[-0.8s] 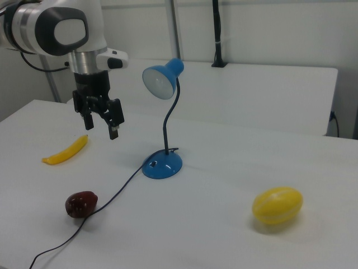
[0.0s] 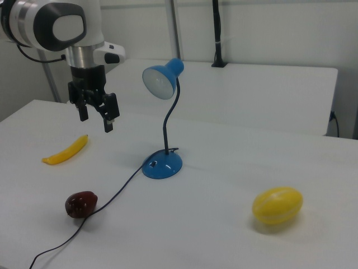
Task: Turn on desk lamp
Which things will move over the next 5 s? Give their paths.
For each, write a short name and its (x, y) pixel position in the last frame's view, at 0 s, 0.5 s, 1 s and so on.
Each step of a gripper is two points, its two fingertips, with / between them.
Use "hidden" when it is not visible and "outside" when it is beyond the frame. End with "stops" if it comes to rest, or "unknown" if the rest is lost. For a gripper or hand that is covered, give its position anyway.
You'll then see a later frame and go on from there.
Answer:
robot gripper: (84, 119)/(109, 131) (92, 124)/(108, 132) (102, 129)/(110, 134) (121, 134)/(126, 137) (139, 139)/(143, 141) (148, 147)/(151, 148) (152, 155)/(154, 156) (152, 158)/(155, 159) (152, 162)/(155, 163) (144, 159)/(147, 160) (130, 150)/(133, 151)

